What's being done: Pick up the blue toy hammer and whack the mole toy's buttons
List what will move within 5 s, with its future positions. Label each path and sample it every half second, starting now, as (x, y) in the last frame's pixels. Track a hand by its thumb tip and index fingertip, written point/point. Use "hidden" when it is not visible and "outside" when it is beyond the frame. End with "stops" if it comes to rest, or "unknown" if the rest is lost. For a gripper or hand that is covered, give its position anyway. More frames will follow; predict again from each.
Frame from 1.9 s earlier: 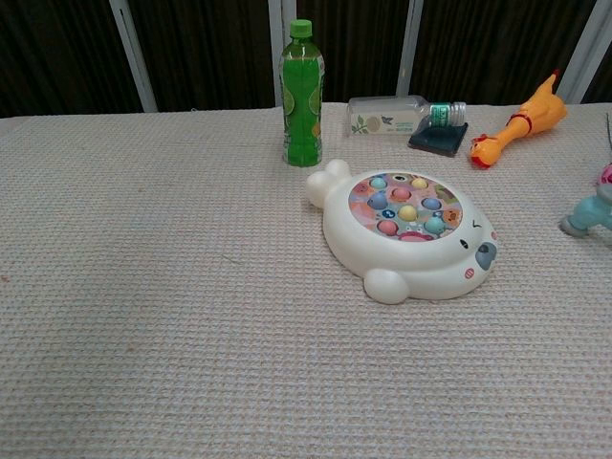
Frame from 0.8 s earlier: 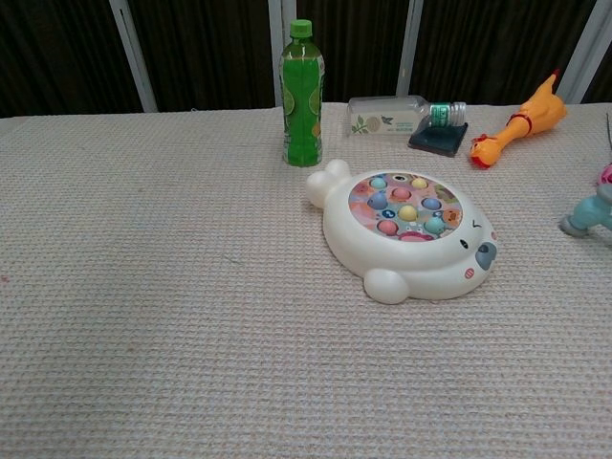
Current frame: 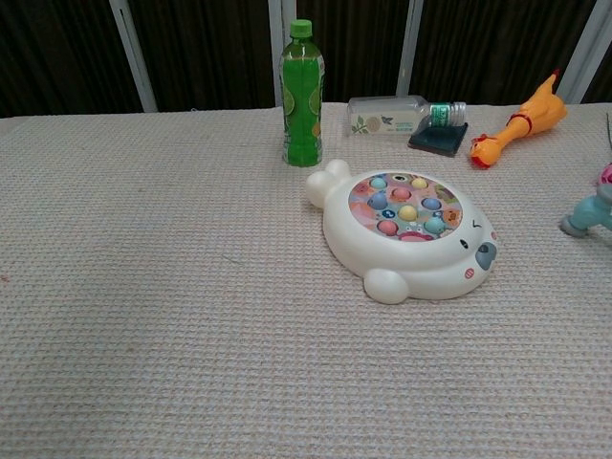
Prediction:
blue toy hammer: (600, 214) (600, 214) (600, 214) (600, 214) (600, 216) (600, 216) (600, 216) (599, 201) (588, 183) (577, 170) (568, 163)
black five-fingered robot hand: outside outside (608, 229)/(610, 220) (604, 231)/(610, 221) (603, 229)/(610, 220) (603, 228)/(610, 219) (603, 228)/(610, 219) (597, 210)/(606, 200) (574, 184)/(582, 175) (556, 167)/(564, 159) (546, 159)/(551, 152)

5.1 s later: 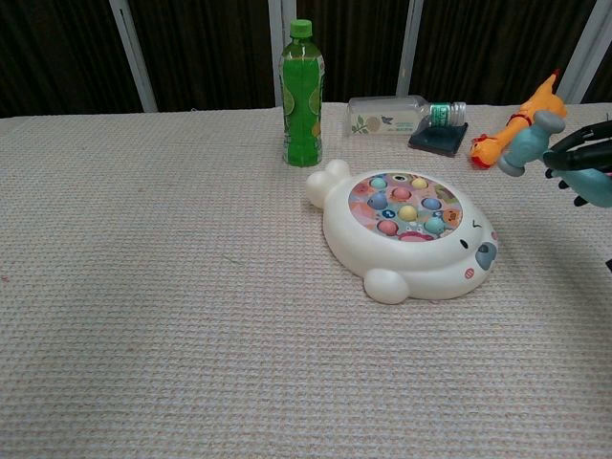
blue toy hammer: (566, 162) (535, 173) (501, 171) (486, 205) (484, 204) (489, 219) (489, 201) (479, 184) (469, 187) (459, 194) (458, 205)
black five-fingered robot hand: (544, 158)/(549, 151) (514, 171)/(518, 161) (476, 171)/(481, 160) (464, 205)/(468, 193) (461, 204)/(465, 192) (470, 218)/(474, 205) (469, 200)/(474, 187) (459, 182)/(464, 170) (447, 186)/(453, 175) (439, 192)/(445, 181) (438, 204)/(444, 192)

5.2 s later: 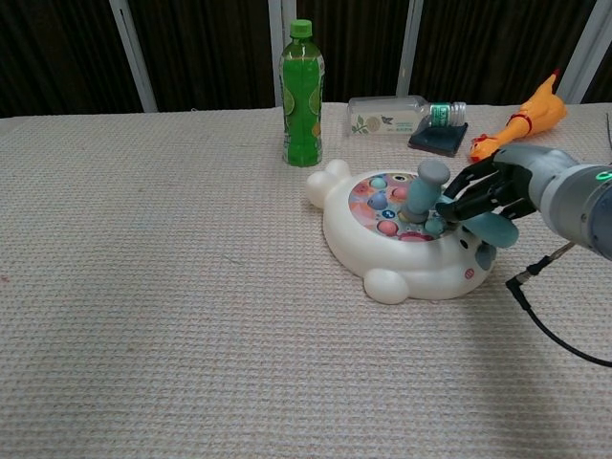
blue toy hammer: (457, 209) (461, 198) (516, 180) (580, 213) (597, 231) (601, 242) (603, 247) (605, 250) (605, 252) (602, 255) (600, 261)
black five-fingered robot hand: (437, 208)/(444, 196) (439, 197)/(446, 183) (492, 180)/(499, 166) (573, 221)/(580, 205) (596, 242)/(605, 227) (601, 252)/(609, 237) (607, 259)/(610, 242) outside outside (610, 268)/(609, 248) (610, 272)/(610, 252)

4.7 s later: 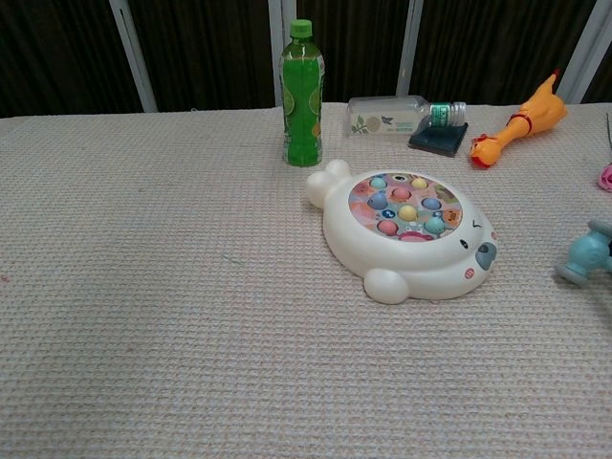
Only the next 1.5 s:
blue toy hammer: (600, 257) (600, 264) (600, 269) (599, 269)
black five-fingered robot hand: (610, 268)/(609, 248) (610, 274)/(610, 256) outside (610, 264)/(605, 227)

